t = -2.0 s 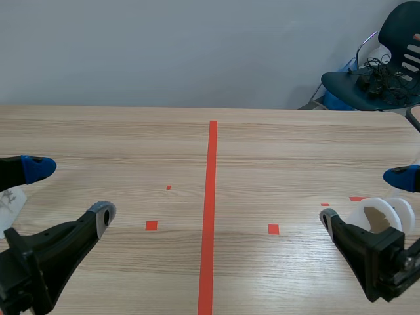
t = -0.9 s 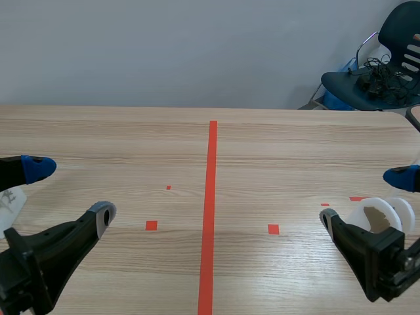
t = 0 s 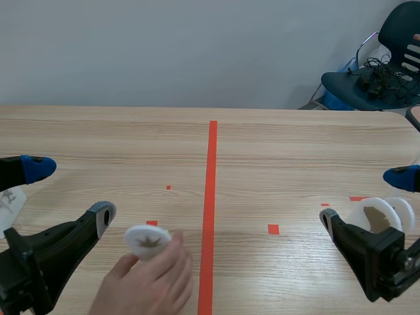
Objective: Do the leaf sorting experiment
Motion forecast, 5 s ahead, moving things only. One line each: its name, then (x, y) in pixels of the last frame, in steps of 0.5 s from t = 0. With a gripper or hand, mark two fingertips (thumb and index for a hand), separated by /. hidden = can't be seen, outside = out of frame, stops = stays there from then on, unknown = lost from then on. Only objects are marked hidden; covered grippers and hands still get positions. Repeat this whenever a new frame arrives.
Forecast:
white card with maple leaf: (148, 245) (164, 241) (180, 236) (196, 232) (196, 232) (196, 232) (199, 224) (279, 229) (345, 234) (348, 238) (350, 240)
white card with large broad leaf: (375, 232) (375, 232) (375, 232) (375, 232) (375, 232) (375, 232) (375, 232) (375, 232) (378, 233) (386, 235) hidden
human hand: (135, 256)/(178, 234) outside outside outside outside outside outside outside outside (171, 221)/(220, 209) (172, 225)/(228, 222)
robot's right gripper: (335, 205)/(394, 172) (335, 205)/(394, 172) (335, 205)/(394, 172) (335, 201)/(394, 168) (233, 220)/(280, 174) (175, 247)/(211, 214) (199, 217)/(202, 214) (332, 212)/(337, 211) (347, 227)/(351, 227) (343, 199)/(390, 194) (325, 160)/(381, 131)

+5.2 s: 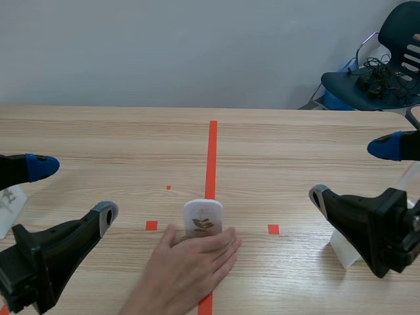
white card with leafy sprig: (203, 219) (203, 219) (203, 219) (203, 219) (203, 219) (146, 204) (71, 200) (24, 215) (26, 222) stops
human hand: (172, 227)/(233, 230) outside outside outside outside outside outside outside outside outside (160, 255)/(205, 253)
robot's left gripper: (57, 173)/(107, 211) (57, 173)/(107, 211) (58, 178)/(108, 216) (127, 225)/(163, 262) (199, 212)/(221, 234) (205, 226)/(206, 227) (42, 219)/(42, 219) (22, 217)/(25, 217) outside/(19, 188) (19, 160)/(56, 185) (47, 161)/(84, 194)

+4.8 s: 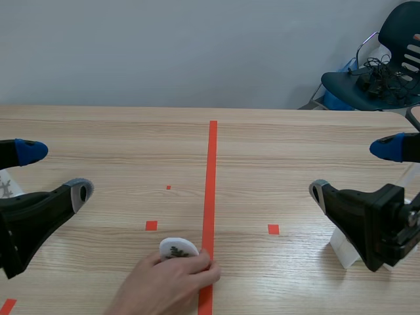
white card with leafy sprig: (26, 222) (26, 222) (26, 222) (26, 222) (26, 222) (26, 222) (26, 222) (26, 222) (22, 222) (18, 224) hidden
white card with green lobed leaf: (179, 255) (178, 255) (177, 256) (177, 256) (177, 256) (173, 253) (144, 227) (58, 237) (39, 242) stops
human hand: (160, 255)/(205, 253) outside outside outside outside outside outside outside outside outside (100, 303)/(162, 293)
robot's left gripper: (47, 157)/(84, 188) (45, 157)/(83, 189) (52, 180)/(90, 220) (133, 237)/(165, 296) (167, 239)/(197, 290) (180, 242)/(186, 249) (174, 226)/(174, 227) (56, 220)/(57, 220) (39, 225)/(47, 226) (21, 183)/(50, 194) (61, 101)/(103, 148)

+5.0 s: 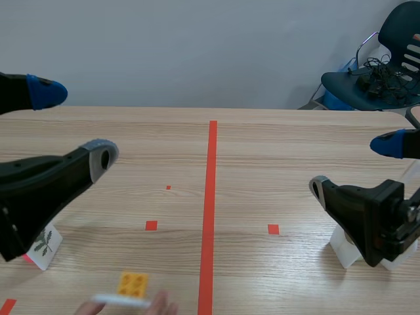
white card with green lobed leaf: (39, 243) (39, 243) (39, 243) (39, 243) (39, 243) (39, 243) (39, 243) hidden hidden hidden (2, 253)
white card with curved dense fern leaf: (125, 297) (185, 264) (209, 251) (209, 251) (209, 251) (211, 253) (178, 218) (117, 225) (57, 232) (33, 235) (34, 235)
human hand: (100, 303)/(162, 293) (146, 287)/(212, 289) outside outside outside outside outside outside outside outside (168, 265)/(217, 255)
robot's left gripper: (61, 101)/(103, 148) (78, 159)/(117, 211) (78, 160)/(117, 211) (115, 230)/(148, 279) (189, 237)/(219, 287) (217, 251)/(218, 253) (189, 216)/(190, 216) (82, 218)/(83, 219) (47, 223)/(48, 223) (36, 211)/(59, 216) (36, 107)/(83, 139)

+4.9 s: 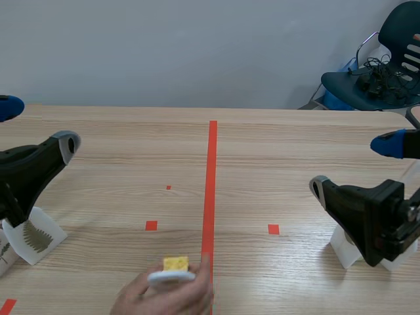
white card with maple leaf: (350, 240) (350, 240) (350, 240) (350, 240) (350, 240) (350, 240) (350, 240) (361, 240) (365, 240) stops
white card with small round leaf: (172, 276) (228, 253) (228, 253) (228, 253) (227, 250) (238, 234) (316, 222) (338, 240) (338, 248) stops
human hand: (158, 268)/(205, 256) (208, 256)/(265, 250) outside outside outside outside outside outside outside (206, 260)/(253, 259) outside
robot's left gripper: (24, 114)/(70, 142) (85, 142)/(130, 182) stops
robot's right gripper: (324, 173)/(381, 141) (324, 173)/(381, 141) (324, 176)/(381, 144) (259, 225)/(307, 199) (222, 256)/(243, 239) (242, 231)/(245, 228) (332, 216)/(336, 214) (343, 231)/(347, 230) (337, 238)/(357, 234) (316, 163)/(362, 152) (314, 154)/(387, 127)

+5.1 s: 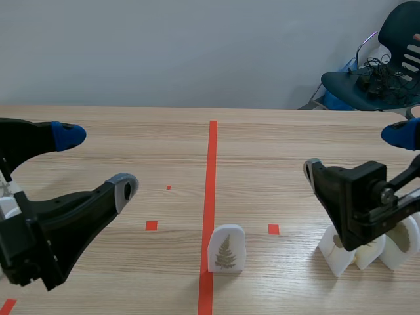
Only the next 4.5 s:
white card with triangular fern leaf: (226, 249) (226, 249) (226, 249) (220, 240) (208, 224) (100, 214) (54, 233) (48, 238) stops
robot's left gripper: (85, 143)/(128, 185) (115, 230)/(149, 275) (183, 239)/(212, 290) (224, 251)/(231, 262) (205, 227)/(206, 229) (88, 218)/(89, 219) (47, 236)/(48, 236) (39, 221)/(59, 224) outside/(23, 143) (44, 149)/(86, 174)

